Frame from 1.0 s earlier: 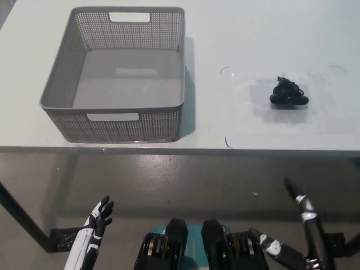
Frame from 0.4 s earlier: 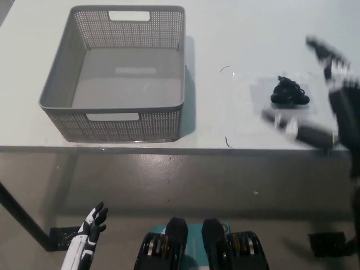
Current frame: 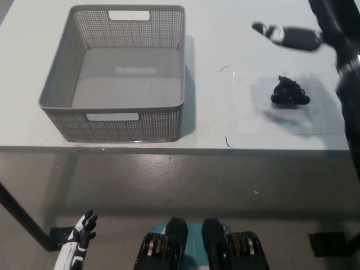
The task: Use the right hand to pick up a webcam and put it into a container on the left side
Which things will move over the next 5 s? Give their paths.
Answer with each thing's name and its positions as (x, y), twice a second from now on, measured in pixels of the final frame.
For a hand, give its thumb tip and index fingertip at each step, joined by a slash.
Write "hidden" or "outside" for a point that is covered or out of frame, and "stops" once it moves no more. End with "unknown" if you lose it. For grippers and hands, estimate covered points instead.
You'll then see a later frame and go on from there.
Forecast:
black webcam with bundled cable: (289, 93) (289, 93) (289, 93) (289, 93) (289, 93) (289, 93) (289, 93) (292, 93) (296, 84) (286, 66) (260, 14)
left robot hand: (95, 234)/(92, 210) (89, 231)/(85, 208) (87, 229)/(83, 205) (85, 227)/(81, 204) (80, 228)/(78, 204) (78, 227)/(73, 203) (77, 226)/(71, 203) (77, 226)/(71, 202) (78, 221)/(72, 198) (78, 217)/(72, 195) (78, 218)/(72, 195)
right robot hand: (253, 25)/(295, 0) (244, 7)/(273, 0) (254, 47)/(276, 14) (256, 66)/(277, 35) (249, 91)/(268, 61) (254, 99)/(272, 74) (268, 105)/(282, 79) (281, 108)/(291, 83) (293, 100)/(294, 73) (279, 84)/(290, 56) (250, 32)/(263, 10)

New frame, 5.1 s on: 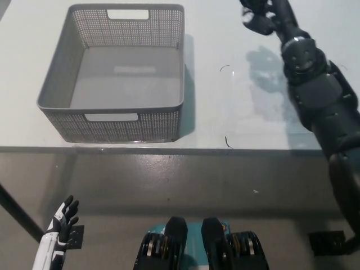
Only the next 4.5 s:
black webcam with bundled cable: (255, 2) hidden (107, 17) (131, 52) (144, 71) (152, 85) stops
left robot hand: (78, 218)/(72, 196) (80, 220)/(76, 197) (86, 223)/(91, 193) (97, 218)/(99, 187) (103, 215)/(105, 183) (106, 215)/(107, 182) (108, 215)/(109, 183) (107, 213)/(108, 183) (102, 208)/(103, 181) (98, 205)/(96, 181)
right robot hand: (244, 20)/(257, 0) (161, 7)/(170, 0) (107, 37)/(115, 2) (130, 70)/(133, 37) (133, 67)/(143, 32) (125, 48)/(146, 6) (183, 0)/(217, 0) (215, 72)/(251, 48) (252, 200)/(284, 147) (248, 232)/(279, 188)

